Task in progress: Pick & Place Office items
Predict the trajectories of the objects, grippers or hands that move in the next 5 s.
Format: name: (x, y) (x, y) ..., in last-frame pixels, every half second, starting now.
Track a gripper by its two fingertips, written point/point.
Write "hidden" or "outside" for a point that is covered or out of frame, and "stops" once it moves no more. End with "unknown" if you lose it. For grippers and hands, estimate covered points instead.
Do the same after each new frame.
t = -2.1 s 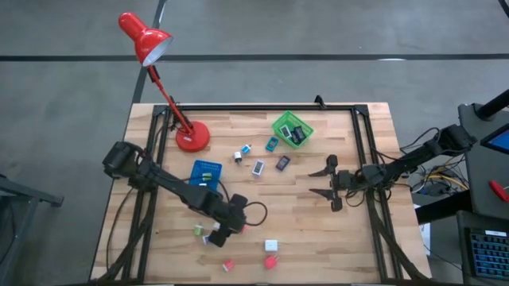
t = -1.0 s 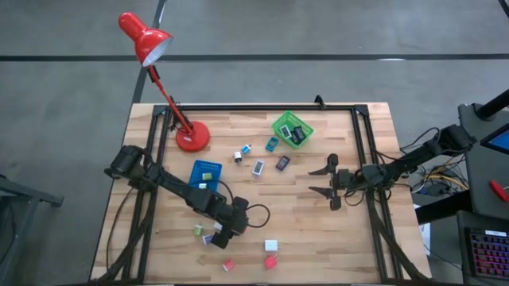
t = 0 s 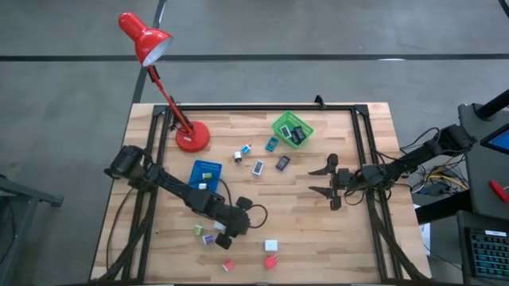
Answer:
red and white plug adapter: hidden hidden (250, 231) (254, 222) (254, 210) (238, 203) (223, 192) (217, 184) (214, 181) (210, 179) (206, 179)
robot's left gripper: (249, 227)/(246, 233) (256, 232)/(252, 238) (255, 231)/(251, 238) (259, 218)/(257, 225) (260, 208)/(259, 215) (243, 200)/(242, 208) (225, 187)/(225, 194) (220, 181)/(220, 188) (217, 178)/(217, 185) (214, 173)/(215, 180) (208, 175)/(208, 181)

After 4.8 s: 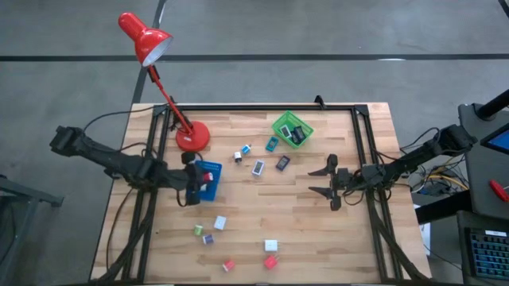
red and white plug adapter: (208, 177) (204, 182) (203, 186) hidden hidden hidden hidden (207, 189) stops
robot's left gripper: (211, 173)/(212, 180) (207, 179)/(207, 185) (207, 181)/(208, 187) (208, 183)/(208, 189) (209, 184)/(209, 190) (209, 185)/(209, 191) (209, 187)/(209, 194) (214, 185)/(214, 195) (224, 179)/(224, 190) (228, 181)/(227, 193) (227, 183)/(225, 194)
robot's right gripper: (308, 187)/(308, 175) (308, 187)/(308, 175) (308, 187)/(308, 175) (308, 187)/(308, 175) (308, 187)/(308, 175) (308, 187)/(308, 175) (308, 187)/(308, 175) (308, 187)/(308, 175) (308, 188)/(307, 175) (307, 188)/(307, 176) (292, 197)/(291, 185)

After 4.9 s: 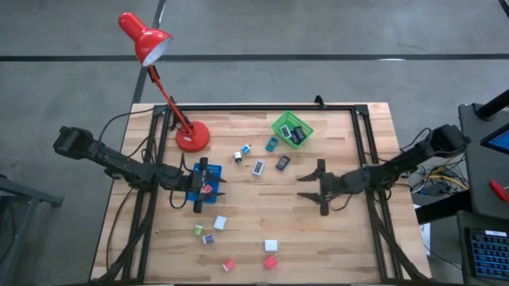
red square charger: (270, 261) (270, 261) (270, 261) (270, 261) (270, 261) (267, 261) (261, 261) stops
robot's right gripper: (296, 193)/(296, 181) (279, 215)/(278, 203) (277, 237)/(276, 224) (279, 243)/(278, 230) (276, 255)/(275, 237) (275, 258)/(273, 240) (274, 258)/(273, 240) (274, 258)/(273, 241) (273, 256)/(272, 240) (272, 252)/(272, 242) (273, 251)/(272, 242)

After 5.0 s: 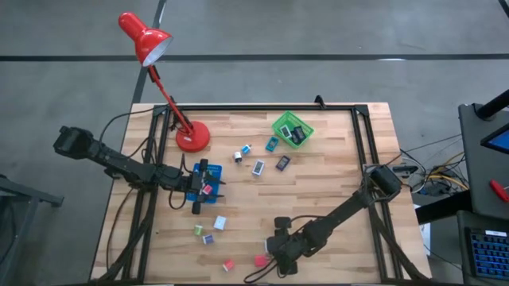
white square charger: (271, 245) (267, 242) (253, 234) (237, 222) (237, 208) (241, 193) (237, 191) stops
robot's left gripper: (226, 185)/(224, 196) (226, 185)/(224, 196) (226, 186)/(224, 197) (226, 191)/(222, 203) (225, 192)/(222, 204) (221, 190)/(218, 202) (228, 187)/(226, 200) (231, 186)/(229, 198) (232, 177)/(232, 189) (234, 183)/(232, 197) (236, 184)/(233, 202)
robot's right gripper: (273, 251)/(272, 242) (270, 247)/(269, 237) (254, 237)/(254, 227) (235, 225)/(234, 215) (230, 212)/(231, 201) (239, 197)/(240, 186) (233, 195)/(235, 184) stops

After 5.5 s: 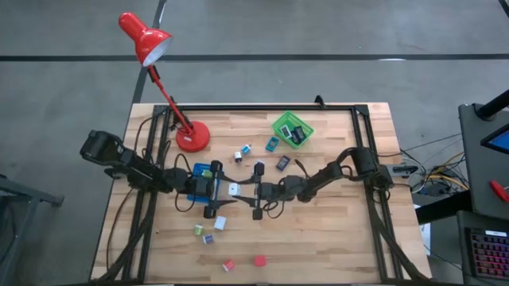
white square charger: (235, 189) (235, 191) (235, 191) (235, 192) (235, 193) (235, 192) (235, 193) (234, 192) (229, 186) (223, 180) (214, 177)
robot's left gripper: (240, 185)/(238, 202) (240, 187)/(239, 198) (240, 187)/(239, 198) (240, 187)/(239, 198) (240, 188)/(239, 198) (241, 189)/(239, 200) (240, 190)/(238, 200) (239, 189)/(238, 199) (238, 185)/(237, 195) (227, 175)/(227, 184) (216, 173)/(217, 182)
robot's right gripper: (233, 194)/(233, 183) (233, 194)/(233, 184) (232, 195)/(233, 185) (232, 196)/(233, 186) (232, 197)/(232, 187) (229, 203)/(231, 182) (232, 210)/(232, 189) (249, 205)/(250, 184) (266, 200)/(268, 180) stops

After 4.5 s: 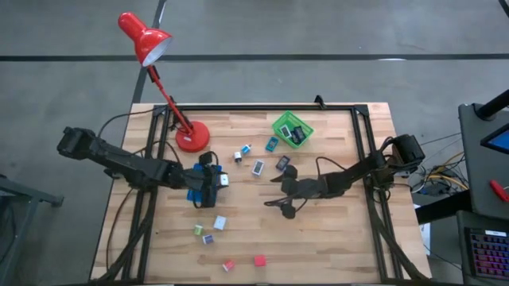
white square charger: (223, 180) (214, 177) hidden hidden (212, 183) stops
robot's left gripper: (227, 175)/(227, 184) (216, 173)/(217, 182) (212, 178)/(213, 187) (213, 173)/(215, 184) (215, 170)/(217, 183) (231, 167)/(232, 182) (234, 167)/(235, 182) (229, 166)/(231, 181) stops
robot's right gripper: (267, 201)/(270, 182) (268, 203)/(270, 183) (267, 203)/(270, 183) (267, 203)/(270, 183) (267, 203)/(269, 183) (267, 200)/(270, 179) (264, 196)/(268, 176) (259, 178)/(264, 158) (258, 169)/(262, 150) (256, 183)/(256, 164) (265, 218)/(260, 198)

